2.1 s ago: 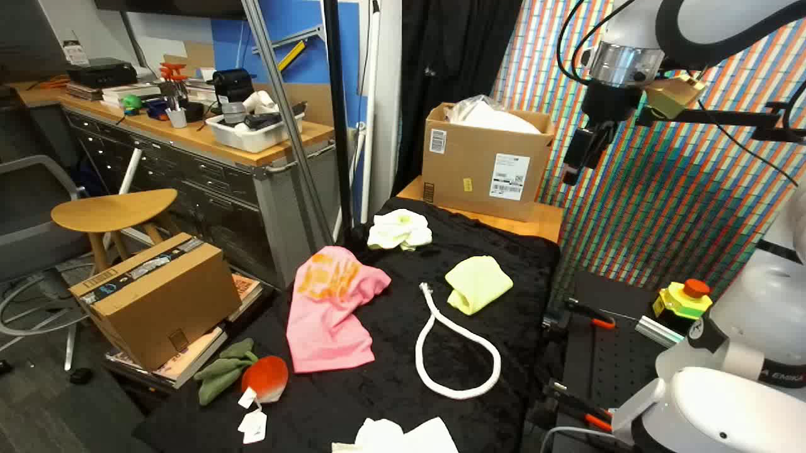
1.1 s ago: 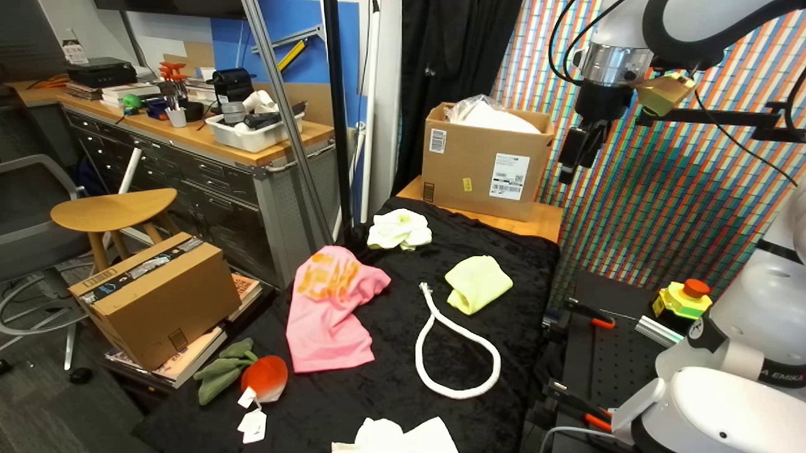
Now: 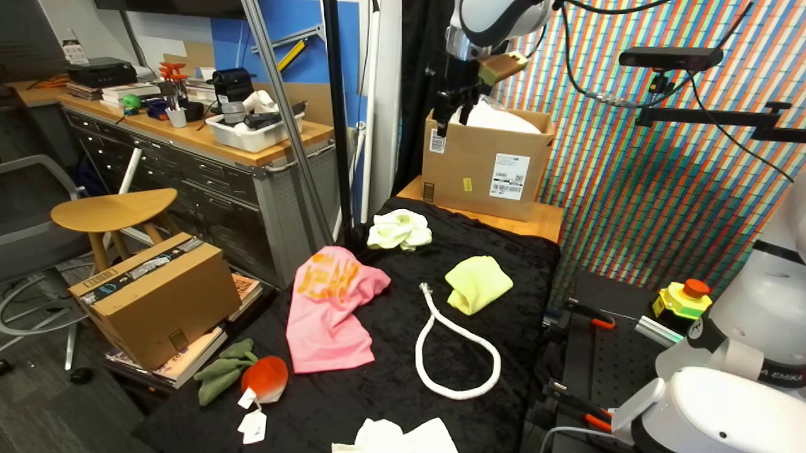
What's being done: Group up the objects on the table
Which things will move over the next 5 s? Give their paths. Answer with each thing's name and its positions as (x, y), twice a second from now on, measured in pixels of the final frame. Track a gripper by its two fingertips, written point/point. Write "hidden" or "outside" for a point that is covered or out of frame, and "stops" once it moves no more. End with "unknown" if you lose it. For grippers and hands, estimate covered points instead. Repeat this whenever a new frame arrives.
pale green cloth: (401, 230) (401, 230) (401, 230) (401, 230) (401, 230) (402, 231) (403, 231) (403, 227) (402, 218) (402, 209) (403, 197)
gripper: (462, 123)/(443, 135) (426, 144)/(406, 156) (419, 173)/(401, 185) (413, 196)/(396, 207) (413, 207)/(396, 218) (413, 219)/(397, 230) (413, 226)/(401, 234) (411, 227)/(408, 228) (409, 215)/(408, 216) (409, 189)/(408, 189) (411, 168)/(410, 169)

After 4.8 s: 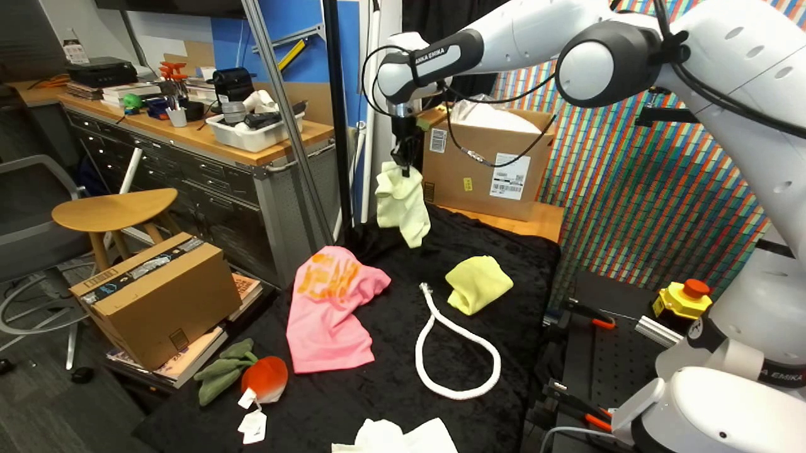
pale green cloth: (402, 203) (405, 190) (414, 198) (436, 204) (457, 210) (476, 218) (463, 257) (458, 292) (442, 334) (437, 341) (437, 341)
gripper: (409, 175)/(408, 175) (413, 164)/(413, 165) (424, 172)/(423, 173) (449, 180)/(448, 181) (487, 181)/(486, 182) (490, 184)/(490, 185) (480, 224)/(481, 225) (470, 259)/(470, 260) (451, 260)/(456, 274) (428, 238)/(437, 268) (382, 248)/(392, 285)

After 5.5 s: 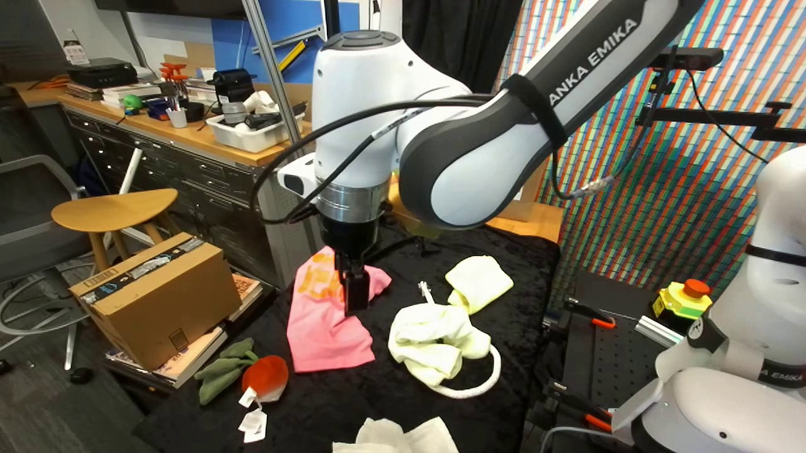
gripper: (339, 268)/(350, 310) (311, 290)/(318, 333) (293, 308)/(296, 354) (266, 310)/(264, 358) (251, 317)/(245, 367) (262, 322)/(255, 369) (271, 319)/(264, 363) (274, 324)/(264, 368) (269, 341)/(256, 387) (270, 345)/(253, 390) (281, 341)/(263, 383)

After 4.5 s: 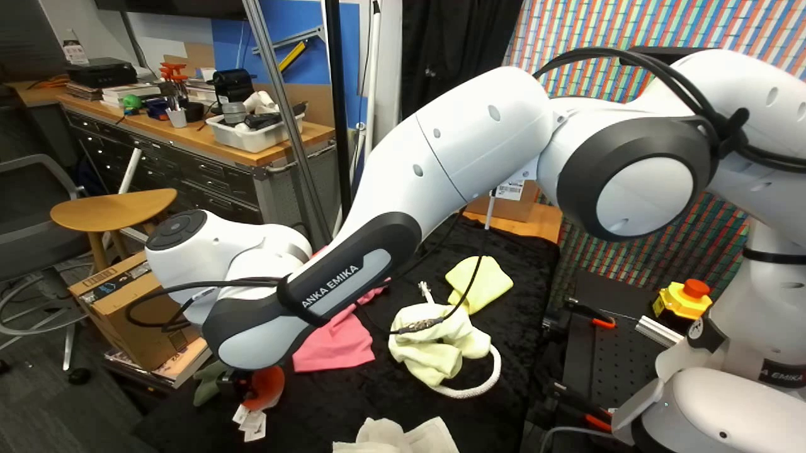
red plush radish with green leaves: (241, 381) (245, 380) (246, 378) (246, 377) (248, 376) (247, 376) (247, 376) (246, 375) (255, 367) (286, 335) (343, 295)
gripper: (270, 346)/(253, 390) (280, 341)/(263, 383) (289, 356)/(274, 400) (294, 363)/(282, 409) (282, 353)/(266, 397) (279, 353)/(262, 397) (277, 355)/(260, 396) (275, 366)/(268, 383) (278, 370)/(277, 374) (302, 327)/(302, 331) (364, 285)/(364, 288)

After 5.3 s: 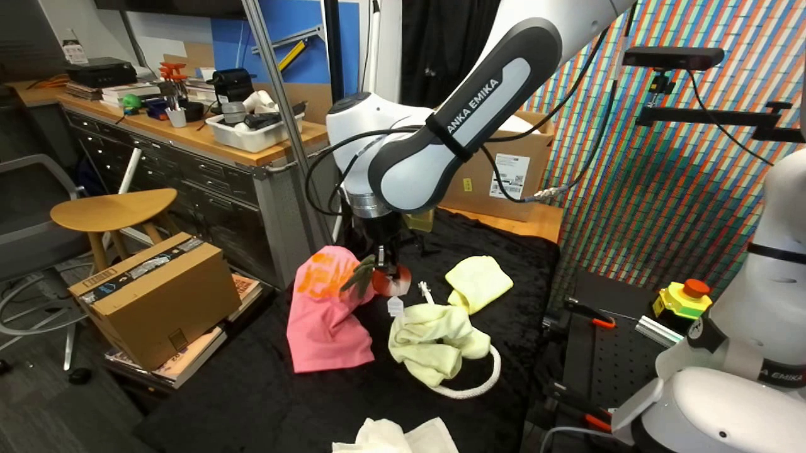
red plush radish with green leaves: (380, 278) (425, 270) (440, 275) (441, 282) (439, 289) stops
gripper: (395, 273)/(394, 276) (441, 263)/(441, 265) (458, 271)/(458, 274) (458, 279)/(457, 282) (452, 267)/(449, 285) (407, 244)/(397, 270) (363, 253)/(344, 281) (346, 274)/(323, 304) (344, 272)/(320, 298) (350, 275)/(326, 300) (347, 284)/(332, 301)

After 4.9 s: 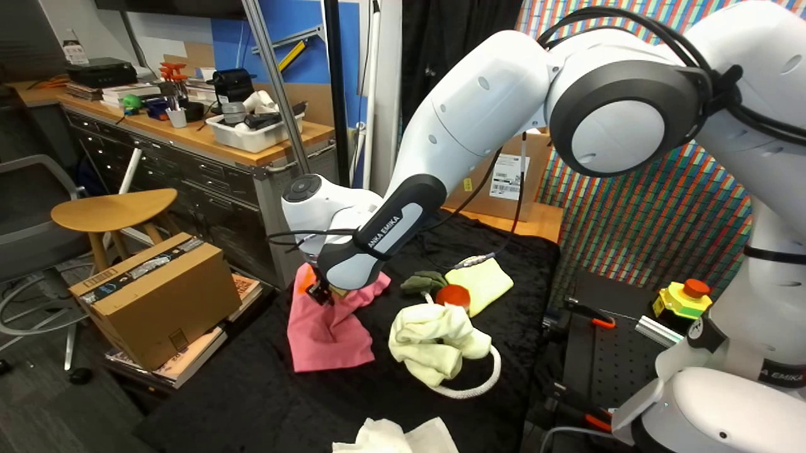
pink shirt with orange print: (331, 310) (335, 307) (336, 307) (343, 295) (371, 277) (399, 260) (426, 244) (446, 261) (453, 278) stops
gripper: (348, 282)/(331, 301) (342, 290)/(338, 294) (341, 289)/(339, 291) (349, 258)/(347, 261) (380, 228)/(379, 230) (410, 206)/(409, 208) (436, 190)/(435, 191) (459, 211)/(458, 212) (462, 239)/(459, 246) (458, 230)/(447, 249) (438, 210)/(428, 238)

